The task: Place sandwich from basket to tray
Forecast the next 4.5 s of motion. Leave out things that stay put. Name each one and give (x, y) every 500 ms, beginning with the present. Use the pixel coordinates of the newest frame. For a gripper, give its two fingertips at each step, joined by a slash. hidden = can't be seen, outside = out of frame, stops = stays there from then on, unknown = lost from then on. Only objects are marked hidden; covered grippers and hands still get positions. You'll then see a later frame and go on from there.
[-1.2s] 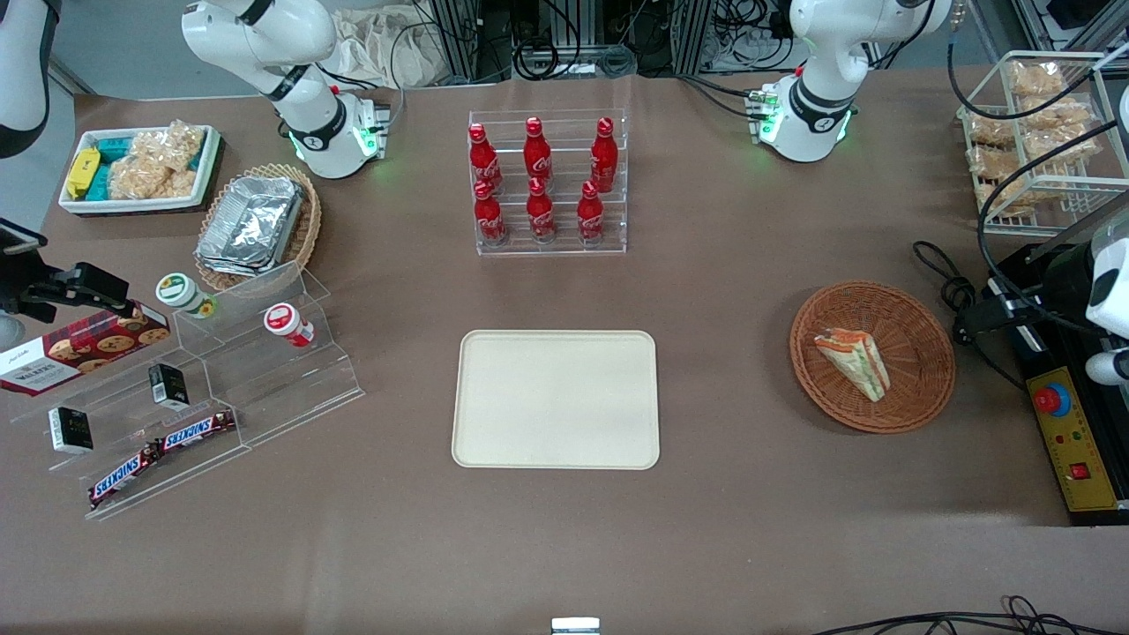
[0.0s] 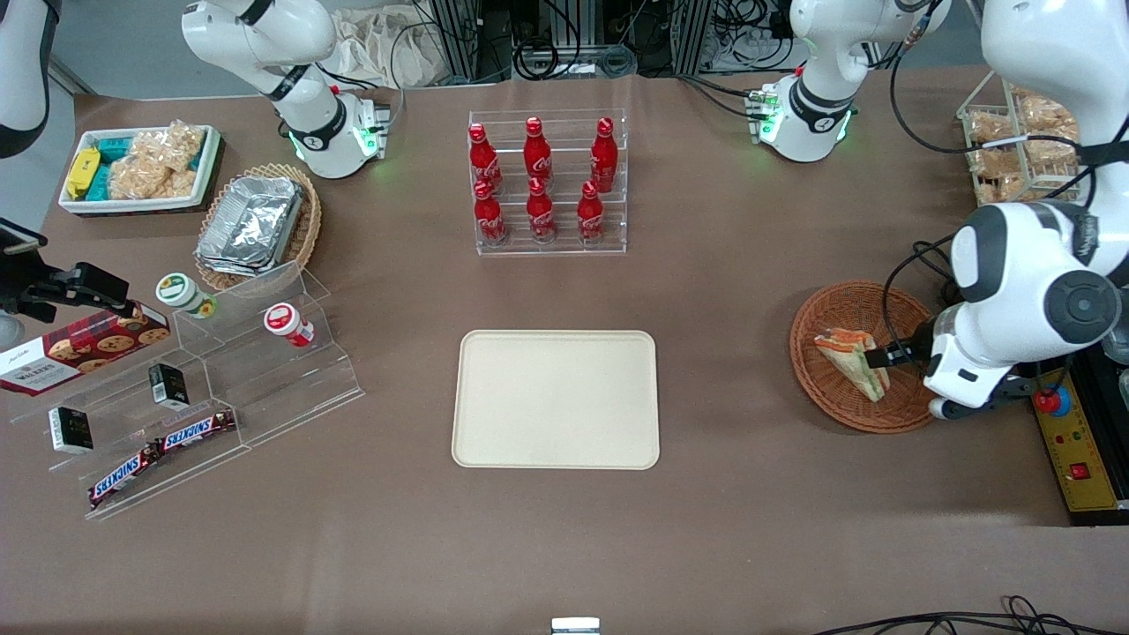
wrapped triangular sandwich: (854, 362) (854, 362) (858, 355) (870, 338) (877, 328) hidden hidden hidden (623, 418) (623, 418)
right gripper: (877, 349)/(868, 362) (873, 358)/(858, 372) (877, 357)/(858, 371) (890, 342)/(872, 357) (854, 341)/(836, 353) (740, 362)/(721, 367) (656, 389)/(636, 389) (637, 415)/(617, 415) (639, 414)/(614, 414) (646, 404)/(614, 404)

